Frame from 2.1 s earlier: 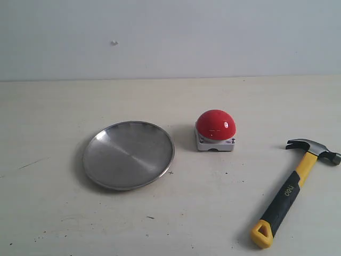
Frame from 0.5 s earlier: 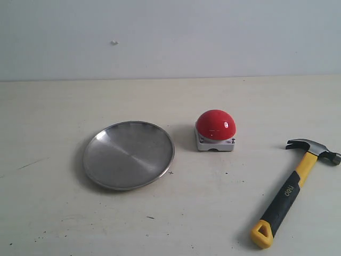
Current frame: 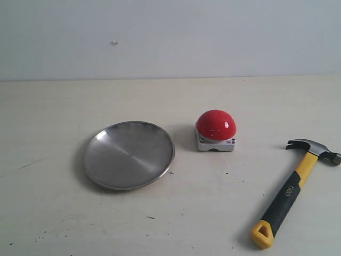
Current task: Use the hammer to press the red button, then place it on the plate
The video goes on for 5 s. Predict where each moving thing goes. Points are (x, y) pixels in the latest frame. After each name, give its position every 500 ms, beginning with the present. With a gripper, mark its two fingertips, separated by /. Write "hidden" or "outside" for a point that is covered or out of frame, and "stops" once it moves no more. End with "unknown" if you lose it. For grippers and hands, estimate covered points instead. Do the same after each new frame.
robot's right gripper: outside outside outside (336, 153)/outside (298, 151)/(333, 175) (289, 153)/(321, 176) (298, 157)/(328, 181) (282, 151)/(311, 173) (287, 159)/(318, 179) (285, 159)/(315, 179) (295, 168)/(310, 176)

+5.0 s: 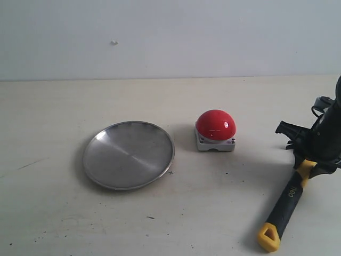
yellow and black claw hammer: (295, 191) (304, 179) (307, 171) (310, 170) (311, 170) (307, 172) (304, 172) stops
robot's left gripper: outside outside outside outside (124, 124)/(124, 124) (246, 120)/(246, 120) (267, 161)/(281, 132) (288, 182)/(304, 154) (300, 195)/(316, 168) (322, 203)/(340, 176) (321, 205)/(339, 178)
robot's right gripper: (295, 168)/(310, 176) (296, 159)/(311, 166) (292, 152)/(308, 159) (292, 152)/(308, 159) (292, 152)/(307, 158) (286, 151)/(301, 157) (280, 149)/(294, 156) stops

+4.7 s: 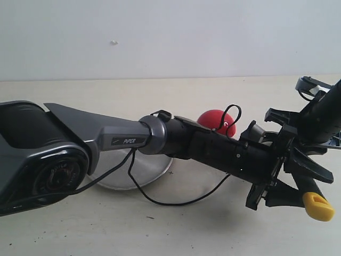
yellow and black claw hammer: (304, 172) (304, 172) (303, 171) (303, 171) (302, 170) (303, 170) (301, 155) (274, 86) (267, 66) (257, 66) (243, 68)
robot's left gripper: (322, 204)/(339, 177) (321, 205)/(339, 178) (324, 200)/(333, 185) (324, 200)/(333, 185) (323, 201)/(332, 187) (323, 202)/(332, 188) (317, 192)/(327, 179) (296, 110)/(304, 94) (269, 95)/(281, 81) (258, 106)/(270, 94) (232, 94)/(242, 82)
robot's right gripper: (277, 150)/(292, 156) (277, 150)/(292, 156) (277, 148)/(292, 154) (277, 147)/(291, 153) (270, 145)/(299, 155) (275, 107)/(305, 117) (303, 69)/(338, 77) outside outside outside outside

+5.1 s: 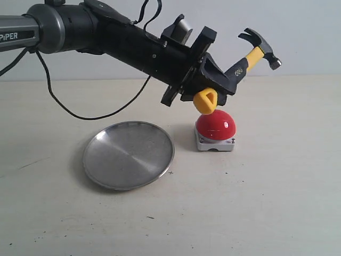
yellow and black claw hammer: (240, 69) (228, 76) (214, 75) (194, 66) (179, 71) (175, 84) (175, 95) (184, 100) (181, 100) (180, 80) (181, 76)
red dome button on grey base: (215, 130) (215, 130) (215, 130) (215, 130) (215, 130) (215, 130) (215, 130) (215, 130) (215, 130) (217, 132) (227, 146)
robot's left gripper: (229, 97)/(240, 86) (207, 97)/(217, 90) (185, 88)/(196, 83) (164, 67)/(175, 65) (153, 66)/(165, 65) (158, 93)/(171, 96) (156, 98)/(169, 101) (161, 118)/(175, 122) (157, 106)/(172, 110) (156, 97)/(170, 101) (160, 80)/(175, 83)
robot's right gripper: outside outside outside outside outside outside (340, 193)/outside stops

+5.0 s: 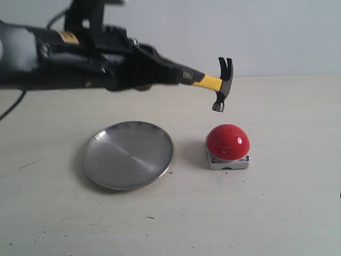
yellow and black claw hammer: (181, 75) (131, 61) (86, 97) (80, 94) (78, 106) (83, 98) (92, 112) (96, 131) (90, 120) (92, 119) (101, 128)
robot's left gripper: (159, 66)/(175, 68) (105, 74)/(120, 73) (48, 89)/(60, 81) (40, 89)/(50, 78) (32, 119)/(39, 105) (37, 106)/(38, 91) (61, 120)/(61, 107) (53, 141)/(52, 128) (55, 131)/(53, 117) (60, 133)/(59, 119) (63, 134)/(62, 120)
robot's right gripper: (340, 192)/outside (340, 190)/outside (340, 189)/outside (340, 189)/outside (340, 189)/outside (340, 184)/outside (336, 180)/outside (327, 181)/outside (325, 179)/outside (325, 179)/outside (321, 182)/(339, 189)

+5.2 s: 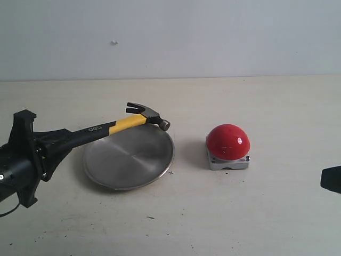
yellow and black claw hammer: (104, 131) (124, 113) (115, 121) (119, 123) (124, 125) (128, 132) (125, 141) (127, 150) stops
robot's left gripper: (69, 142)/(69, 129) (95, 123)/(95, 111) (87, 131)/(88, 118) (91, 140)/(92, 128) (96, 140)/(96, 124) (103, 143)/(99, 119) (91, 166)/(88, 141) (89, 200)/(90, 173) (97, 163)/(97, 160) (73, 115)/(73, 115) (49, 96)/(48, 96)
robot's right gripper: (321, 182)/(339, 188) (321, 181)/(339, 187) (320, 182)/(338, 188) (318, 184)/(336, 190) (318, 184)/(336, 190) (318, 184)/(336, 190) (318, 184)/(336, 190) (318, 184)/(336, 190) (318, 181)/(335, 186) (298, 187)/(299, 187) (296, 172)/(296, 172)

